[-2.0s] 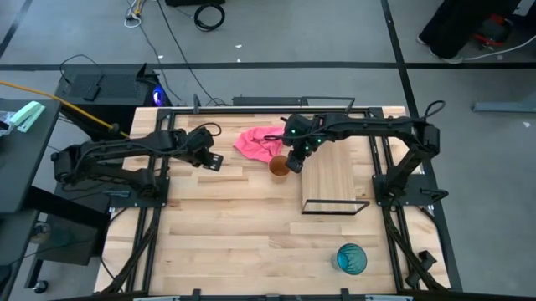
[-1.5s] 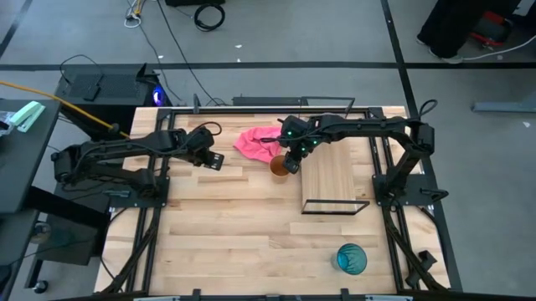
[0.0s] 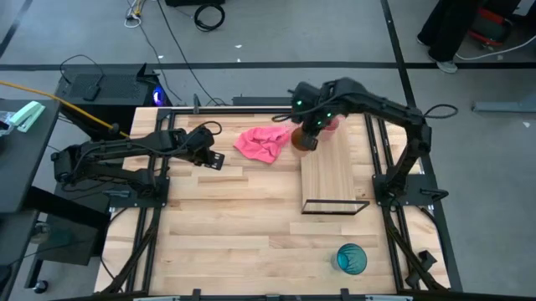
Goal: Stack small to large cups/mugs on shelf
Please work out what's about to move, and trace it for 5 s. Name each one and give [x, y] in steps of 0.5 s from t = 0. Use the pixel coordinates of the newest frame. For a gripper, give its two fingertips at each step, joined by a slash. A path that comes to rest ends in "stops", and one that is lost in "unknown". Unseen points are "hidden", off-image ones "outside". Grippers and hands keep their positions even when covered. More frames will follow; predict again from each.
orange cup: [301, 141] [326, 141] [332, 151] [328, 156] stops
robot's right gripper: [304, 132]/[304, 131] [332, 129]/[333, 129] [334, 141]/[334, 141] [332, 146]/[332, 146] [332, 146]/[332, 146] [332, 146]/[332, 146] [333, 151]/[334, 150] stops

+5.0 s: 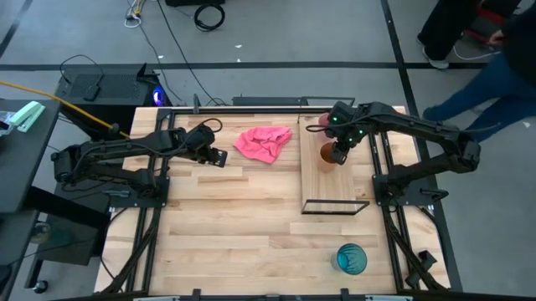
robot's right gripper: [333, 153]/[335, 148] [338, 150]/[341, 146] [345, 160]/[346, 157] [359, 178]/[357, 176] [373, 164]/[365, 162] [361, 161]/[352, 156] [376, 199]/[365, 197] [386, 234]/[382, 231] [369, 231]/[368, 227] [366, 244]/[365, 238] [362, 249]/[362, 244]

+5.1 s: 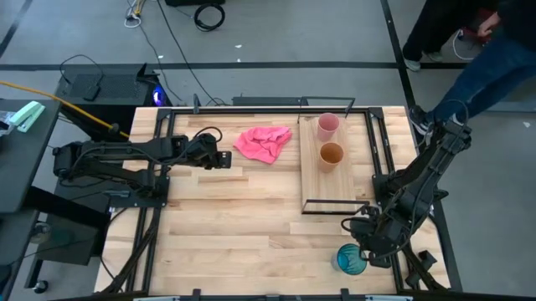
translucent teal cup: [349, 259] [349, 259] [351, 259] [352, 259] [353, 258] [355, 252] [350, 224] [340, 188] [339, 166] [349, 170] [347, 176]
robot's right gripper: [362, 250]/[361, 245] [360, 252]/[359, 246] [352, 247]/[352, 242] [352, 248]/[351, 242] [352, 245]/[352, 244] [355, 237]/[355, 237] [356, 209]/[356, 208] [348, 172]/[348, 171] [348, 149]/[348, 149] [356, 155]/[356, 155] [349, 168]/[349, 168]

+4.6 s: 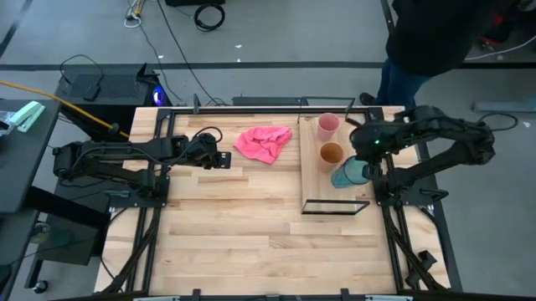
translucent teal cup: [352, 172] [346, 177] [340, 181] [336, 184] stops
robot's right gripper: [356, 158]/[357, 158] [348, 169]/[348, 169] [339, 171]/[339, 171] [339, 171]/[339, 171] [337, 171]/[337, 171] [337, 171]/[337, 170] [337, 171]/[337, 169] [337, 171]/[338, 169] [339, 171]/[339, 168] [344, 167]/[344, 165] [354, 160]/[355, 158]

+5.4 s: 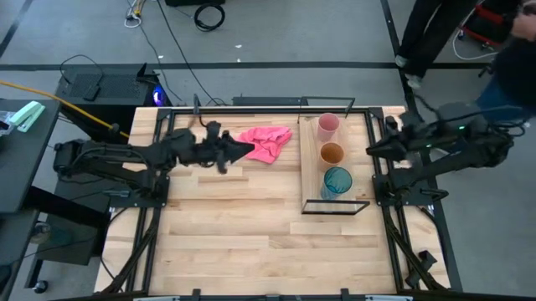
robot's left gripper: [255, 146]/[255, 147] [222, 174]/[220, 175] [209, 198]/[208, 199] [182, 173]/[181, 174] [166, 153]/[165, 155] [171, 151]/[170, 152] [173, 158]/[172, 159] [174, 158]/[173, 159] [182, 159]/[181, 161] [188, 163]/[187, 164] [200, 172]/[199, 173]
robot's right gripper: [365, 154]/[364, 152] [421, 178]/[416, 176] [432, 206]/[427, 204] [468, 151]/[463, 148] [459, 126]/[454, 123] [430, 141]/[426, 138] [404, 160]/[400, 157] [390, 172]/[386, 170] [381, 179]/[378, 177] [370, 188]/[367, 186] [356, 197]/[353, 195]

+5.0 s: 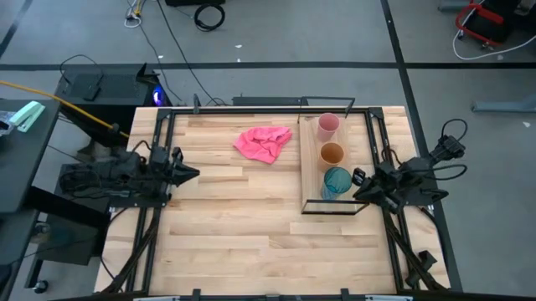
robot's right gripper: [356, 197]/[353, 195] [353, 198]/[351, 196] [354, 193]/[352, 190] [383, 199]/[380, 196] [395, 212]/[391, 210] [394, 227]/[390, 225] [393, 215]/[389, 213] [380, 216]/[376, 214] [370, 223]/[367, 220] [367, 225]/[364, 223] [367, 225]/[364, 223]

